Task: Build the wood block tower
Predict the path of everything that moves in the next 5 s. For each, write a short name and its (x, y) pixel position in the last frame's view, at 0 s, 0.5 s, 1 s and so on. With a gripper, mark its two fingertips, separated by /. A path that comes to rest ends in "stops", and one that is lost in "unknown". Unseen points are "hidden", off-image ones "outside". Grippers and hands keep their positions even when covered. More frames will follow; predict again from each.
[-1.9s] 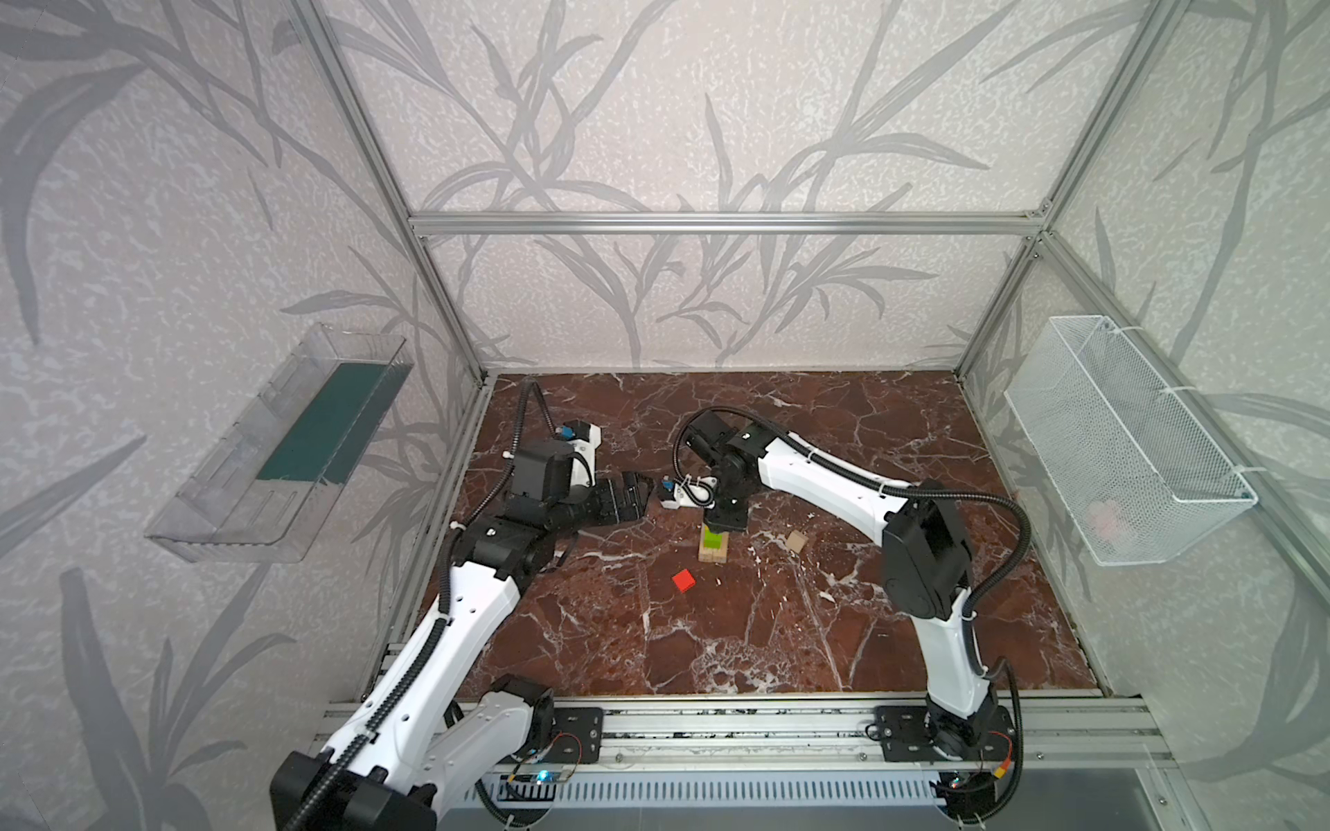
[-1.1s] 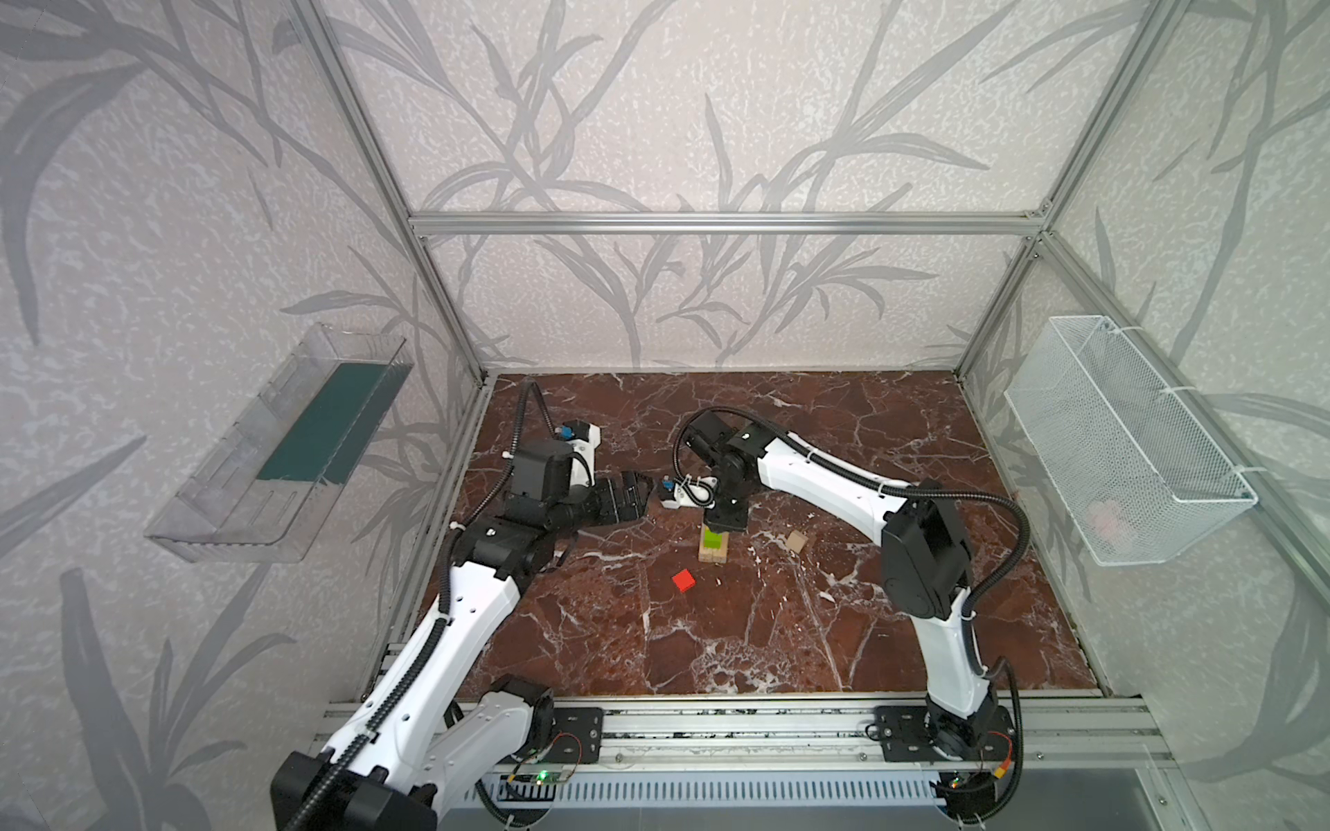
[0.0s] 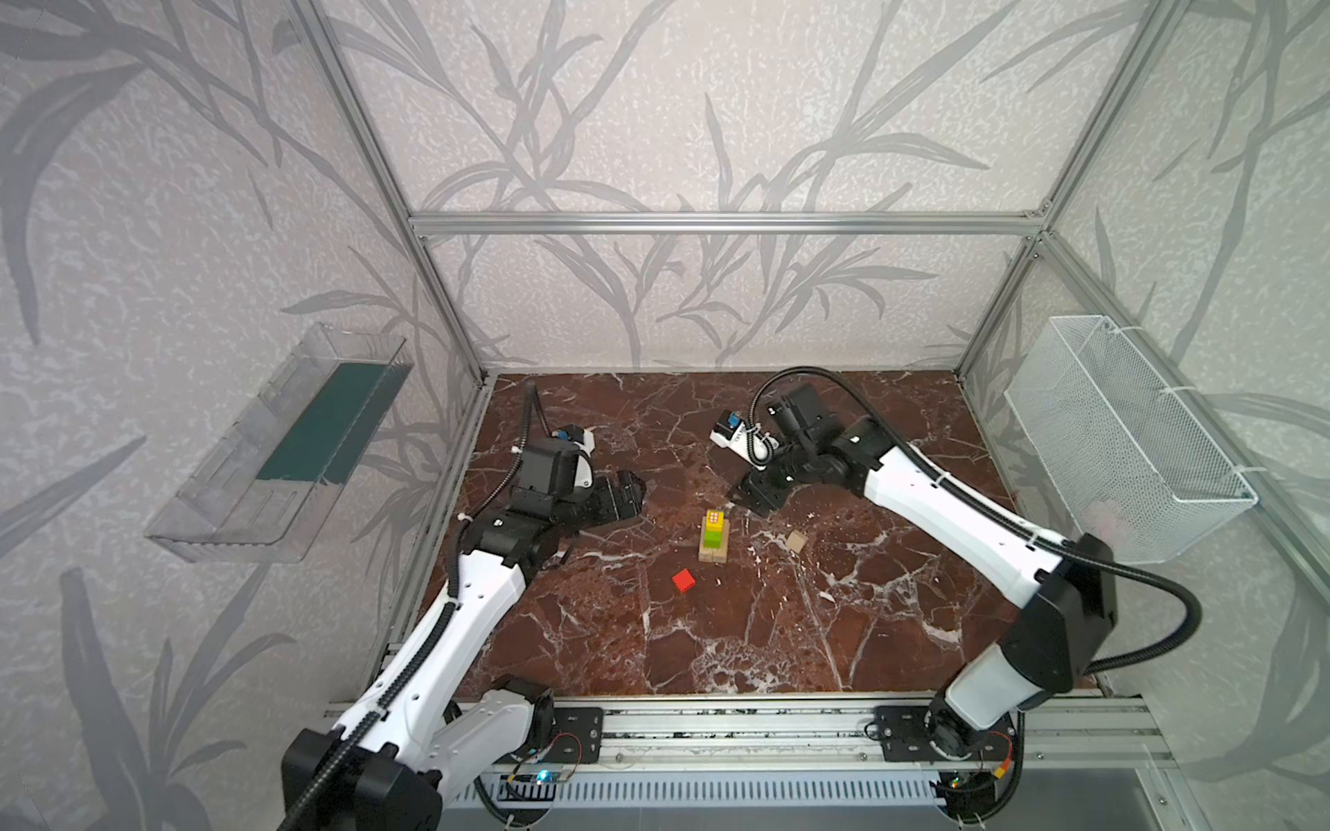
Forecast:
robot's left gripper: (598, 498)/(644, 486) (633, 545)/(679, 535) (654, 588)/(695, 575) (652, 598)/(691, 584) (657, 594)/(697, 581) (648, 591)/(677, 584) (654, 583)/(673, 580) (657, 583)/(673, 581) (658, 585)/(670, 583) (663, 564)/(676, 564) (691, 528)/(704, 528)
robot's right gripper: (726, 500)/(747, 466) (760, 557)/(791, 532) (759, 580)/(791, 553) (758, 563)/(794, 535) (760, 562)/(796, 533) (759, 565)/(794, 535) stops

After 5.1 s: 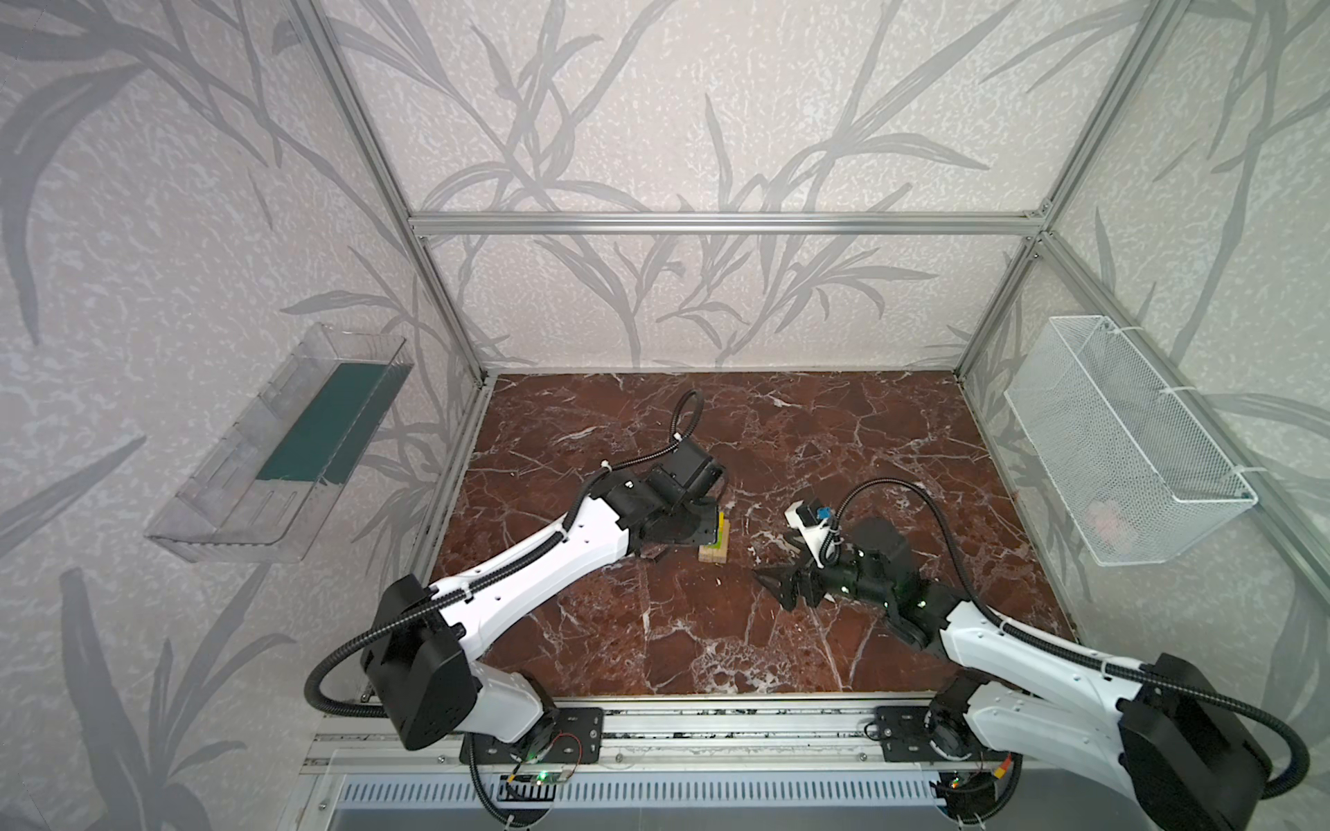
robot's left gripper: (695, 525)/(708, 525) (717, 507)/(730, 508) stops

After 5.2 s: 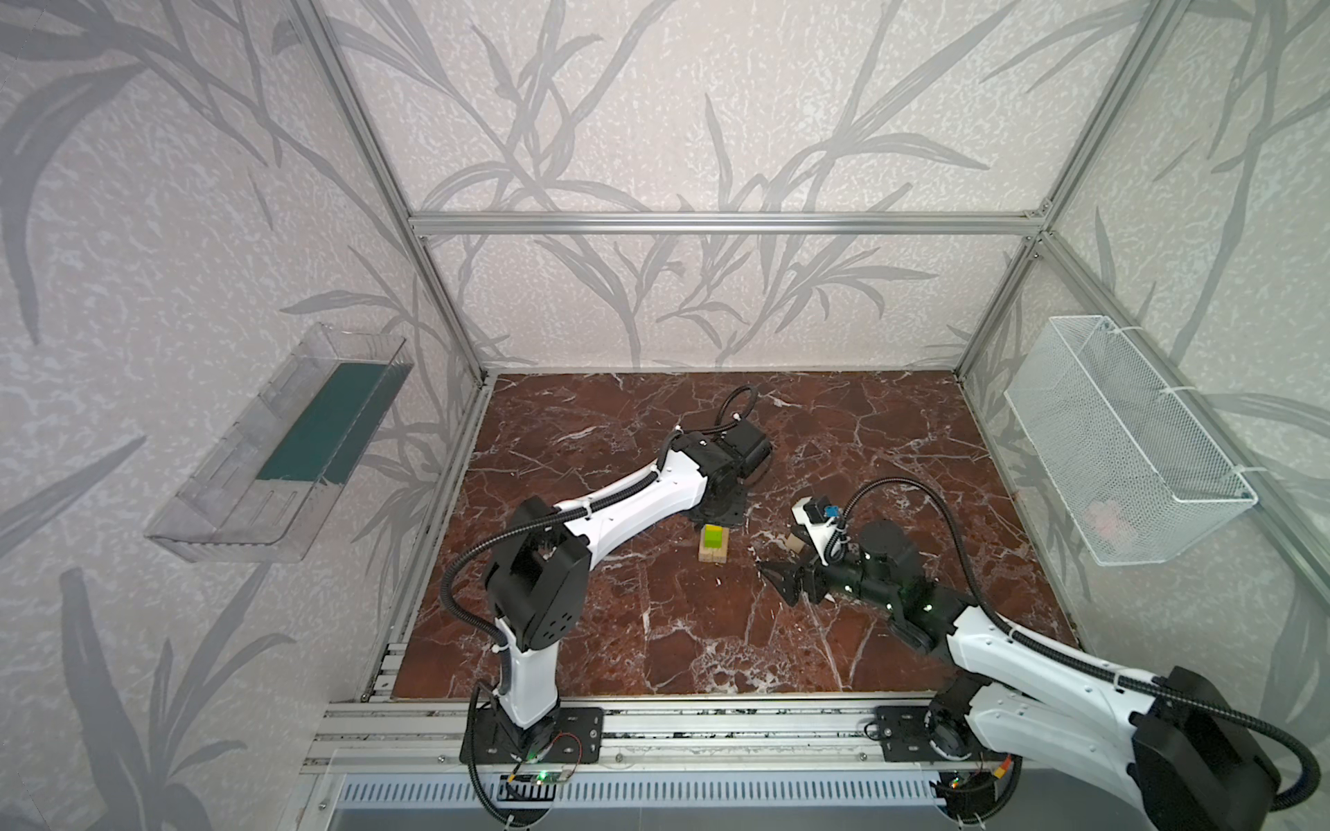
robot's left gripper: (707, 514)/(726, 517) (705, 514)/(731, 518) (693, 485)/(734, 488) (640, 489)/(694, 496) (640, 489)/(693, 498) (629, 487)/(680, 490) (635, 485)/(683, 485) (647, 487)/(693, 489) stops
robot's right gripper: (757, 565)/(790, 531) (758, 565)/(790, 531) (771, 548)/(814, 530) (774, 534)/(821, 538) (776, 536)/(809, 543) (777, 530)/(806, 534) (785, 531)/(820, 534) (798, 540)/(828, 543) (796, 540)/(819, 542) (796, 540)/(816, 541) (795, 536)/(811, 535)

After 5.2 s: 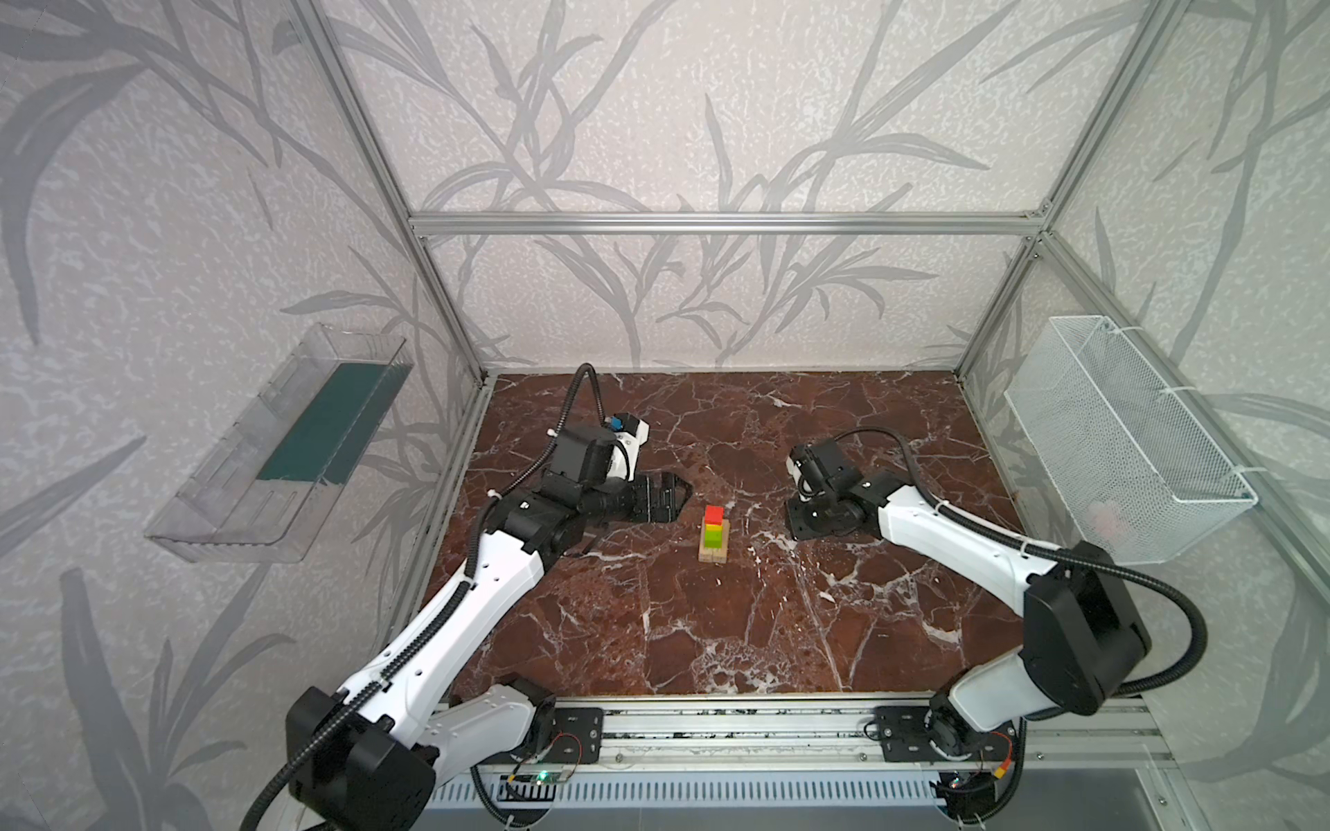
robot's left gripper: (643, 488)/(690, 490) (619, 477)/(666, 473) (597, 473)/(643, 464) (594, 471)/(639, 460) (594, 470)/(638, 459) (594, 470)/(638, 458) (594, 470)/(638, 458) (594, 471)/(637, 459) (594, 471)/(637, 459) (568, 492)/(615, 473) (506, 499)/(559, 483)
robot's right gripper: (787, 523)/(803, 520) (739, 489)/(748, 478) (709, 511)/(712, 496) (711, 517)/(712, 501) (708, 519)/(710, 503) (709, 521)/(710, 505) (710, 521)/(711, 503) (709, 520)/(710, 501) (705, 518)/(709, 492) (812, 476)/(853, 454) (881, 504)/(933, 510)

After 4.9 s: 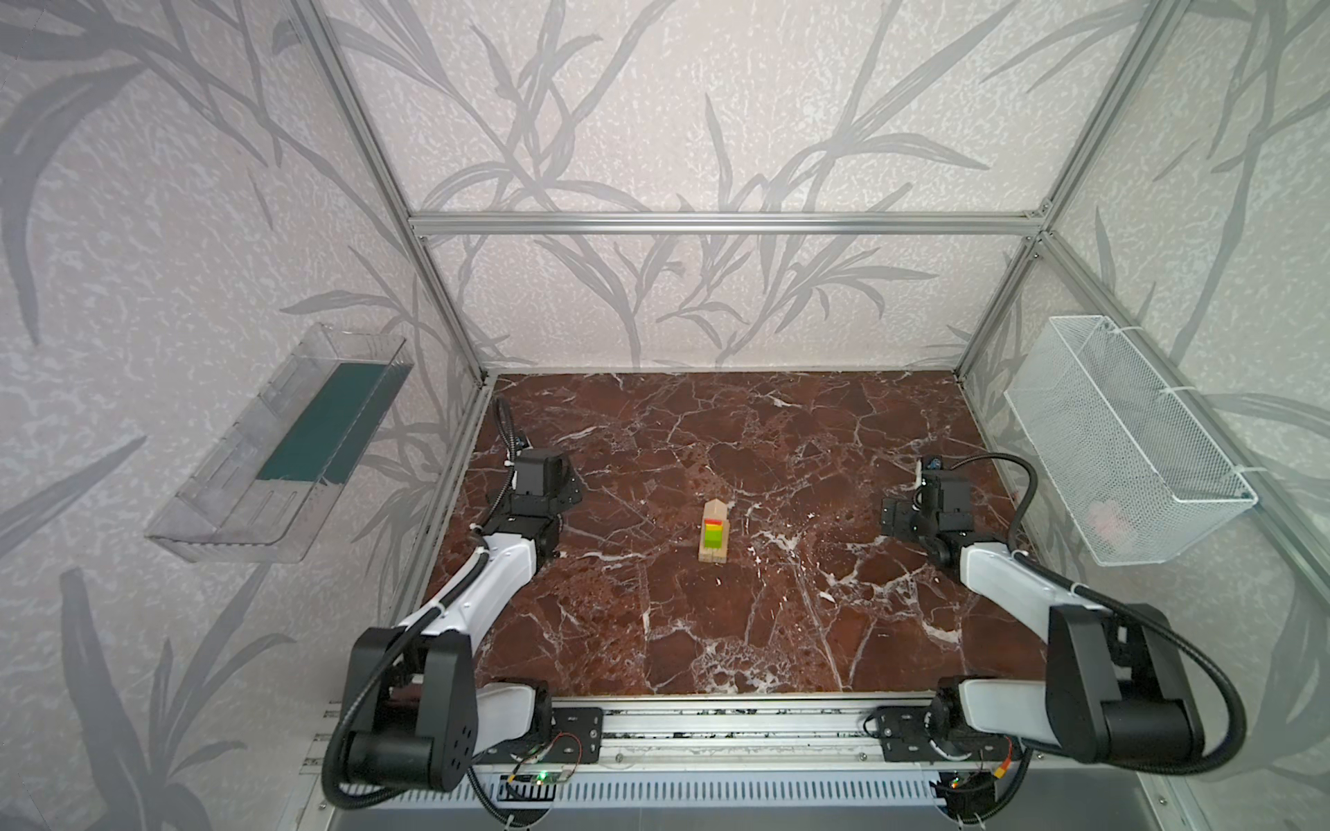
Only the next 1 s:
robot's right gripper: (887, 509)/(941, 515) (847, 491)/(895, 484) (847, 486)/(896, 478)

